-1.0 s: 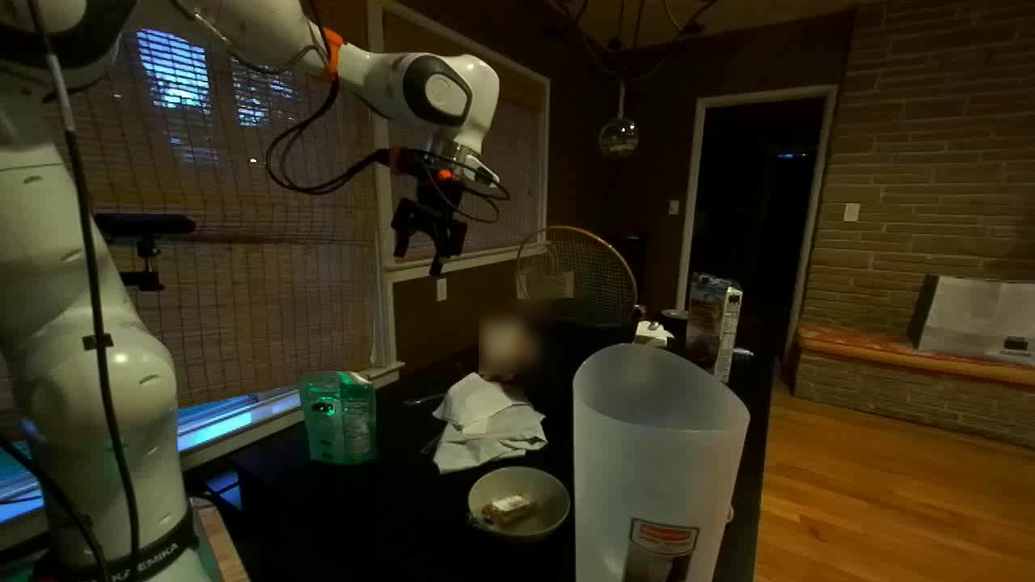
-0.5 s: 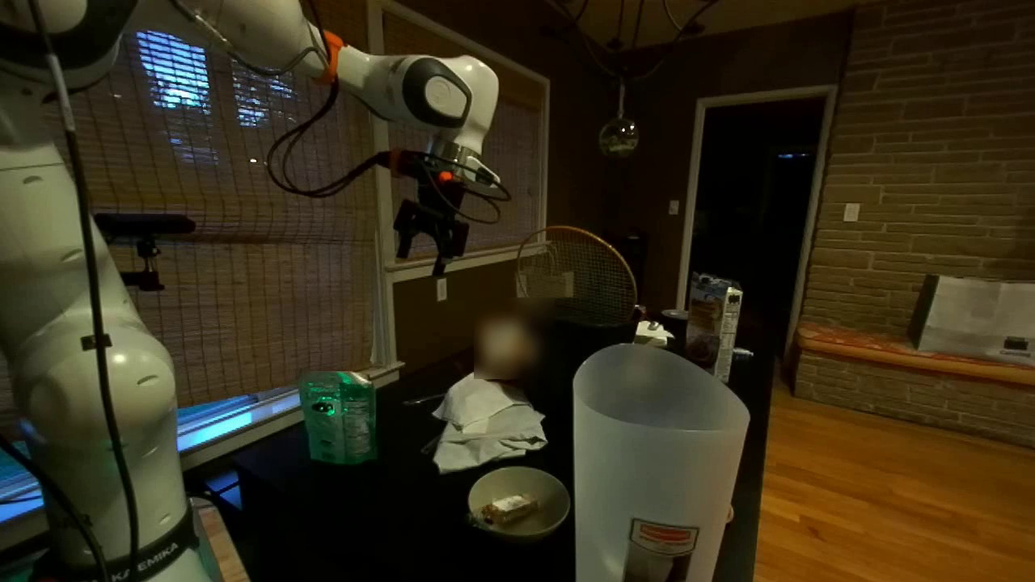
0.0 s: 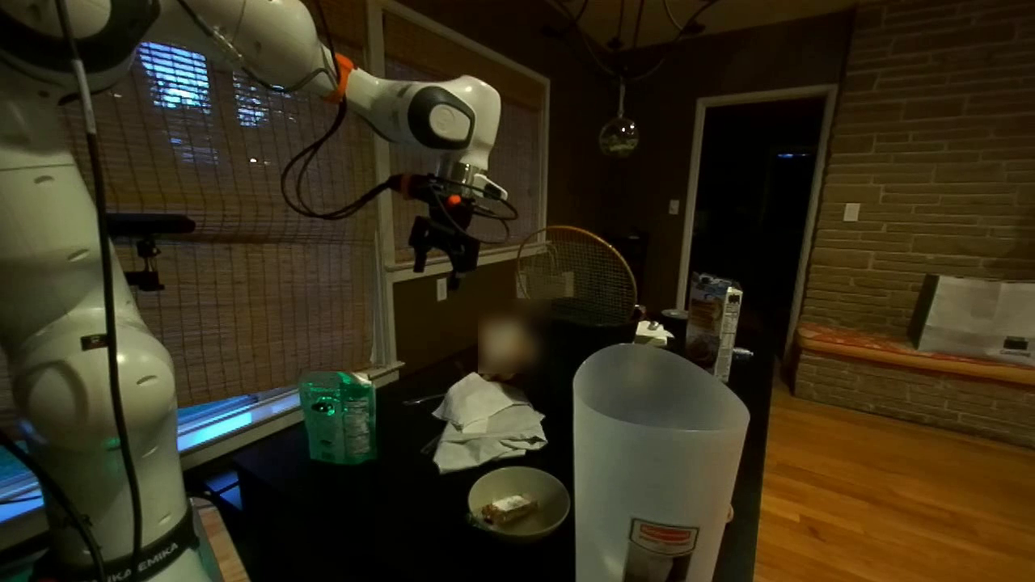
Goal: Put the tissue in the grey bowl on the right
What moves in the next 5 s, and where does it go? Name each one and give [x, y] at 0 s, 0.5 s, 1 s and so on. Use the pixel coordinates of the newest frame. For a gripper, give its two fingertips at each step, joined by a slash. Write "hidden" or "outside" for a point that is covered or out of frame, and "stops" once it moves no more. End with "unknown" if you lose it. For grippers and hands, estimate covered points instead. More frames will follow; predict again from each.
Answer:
gripper: [454, 289]/[422, 274] [475, 305]/[447, 290] [463, 385]/[441, 365] [474, 385]/[458, 360] [468, 400]/[459, 368] [461, 435]/[449, 403] [467, 431]/[454, 404] [463, 430]/[452, 412] [460, 421]/[459, 419] [460, 407]/[460, 407] [452, 393]/[452, 392]

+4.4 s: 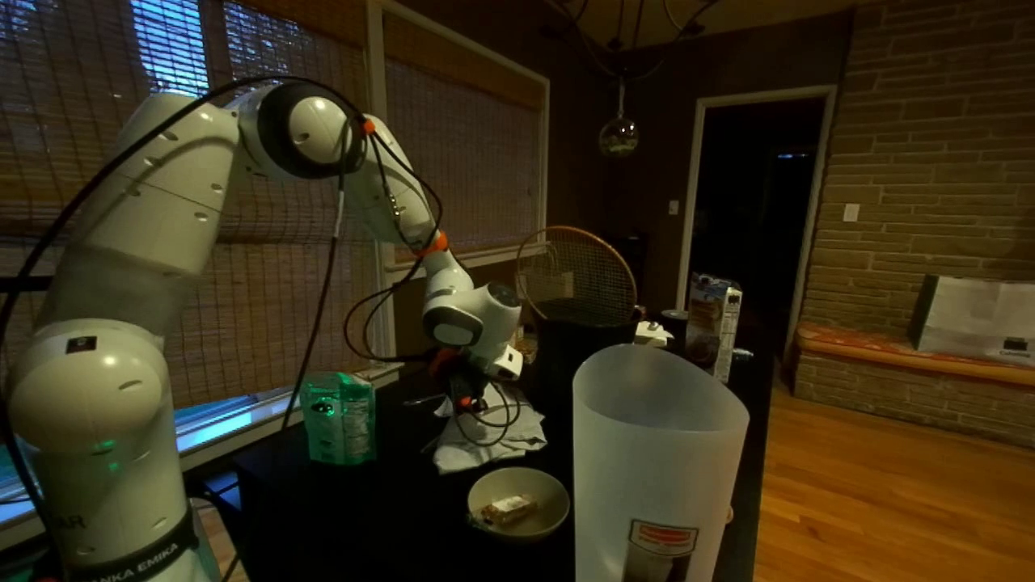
white tissue: [484, 399] [488, 407] [493, 414] [499, 426] [511, 453] [518, 472] [525, 491] [535, 512] [529, 498] [518, 492] [517, 498]
gripper: [460, 414]/[459, 414] [454, 394]/[454, 394] [454, 397]/[454, 397] [502, 419]/[502, 419] [503, 432]/[503, 432] [476, 475]/[476, 474] [506, 477]/[506, 477] [496, 488]/[497, 487] [489, 476]/[489, 476] [457, 476]/[457, 476] [462, 494]/[462, 494]

